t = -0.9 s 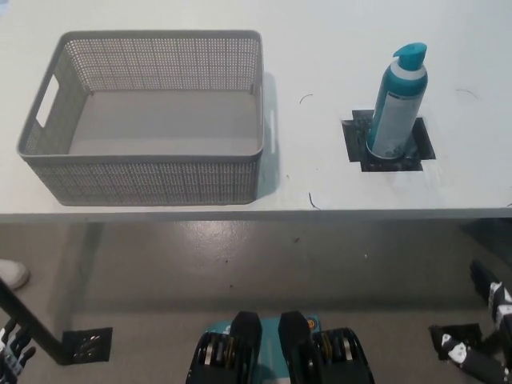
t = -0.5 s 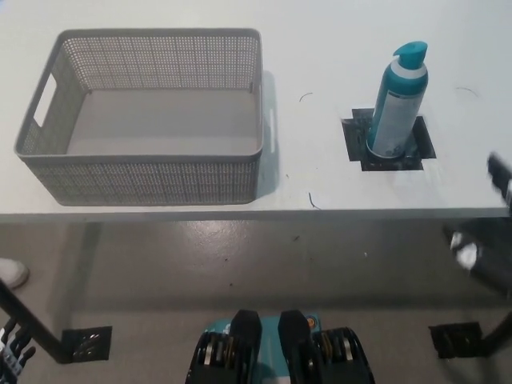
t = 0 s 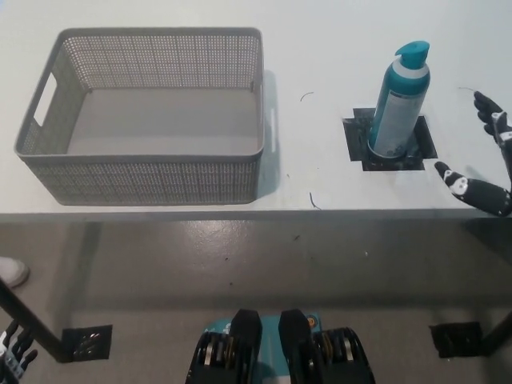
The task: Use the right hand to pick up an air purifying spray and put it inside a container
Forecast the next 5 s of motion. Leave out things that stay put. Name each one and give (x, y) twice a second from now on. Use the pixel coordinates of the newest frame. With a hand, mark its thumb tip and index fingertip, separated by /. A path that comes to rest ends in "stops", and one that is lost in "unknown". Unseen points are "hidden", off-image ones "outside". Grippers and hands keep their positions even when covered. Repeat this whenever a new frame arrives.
teal air purifying spray can: (398, 103) (398, 103) (392, 100) (388, 97) (388, 96) (390, 88) (409, 86) (402, 37) (331, 0) (225, 14) (179, 82)
left robot hand: (3, 334)/(16, 322) (2, 342)/(15, 328) (2, 343)/(14, 329) (2, 345)/(14, 331) (10, 348)/(22, 334) (19, 344)/(29, 333) (21, 345)/(31, 334) (28, 344)/(37, 332) (38, 332)/(49, 320) (50, 326)/(64, 312) (67, 323)/(81, 309)
right robot hand: (437, 164)/(476, 93) (406, 162)/(446, 86) (386, 158)/(425, 91) (375, 152)/(412, 93) (374, 127)/(416, 75) (377, 105)/(420, 64) (397, 92)/(441, 73) (397, 37)/(441, 30) outside (226, 6)/(263, 0) (162, 86)/(204, 63)

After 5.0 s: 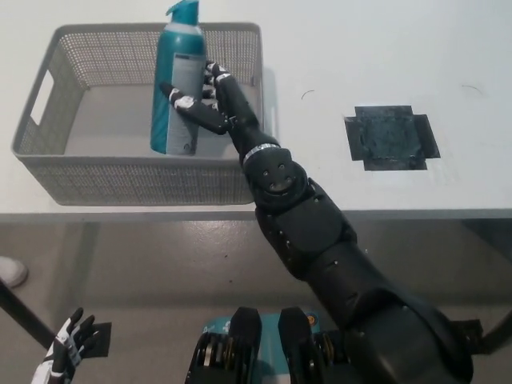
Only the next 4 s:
teal air purifying spray can: (179, 82) (188, 106) (181, 107) stops
left robot hand: (67, 323)/(81, 309) (70, 322)/(84, 309) (67, 327)/(80, 315) (64, 331)/(75, 321) (58, 339)/(69, 328) (51, 348)/(61, 336) (43, 354)/(52, 342) (38, 356)/(46, 343) (35, 355)/(44, 342)
right robot hand: (162, 86)/(204, 63) (168, 108)/(192, 54) (187, 94)/(198, 43) (250, 27)/(288, 12) (342, 104)/(394, 57) (441, 251)/(483, 193) (483, 327)/(502, 326) (474, 343)/(488, 346) (471, 340)/(484, 344)

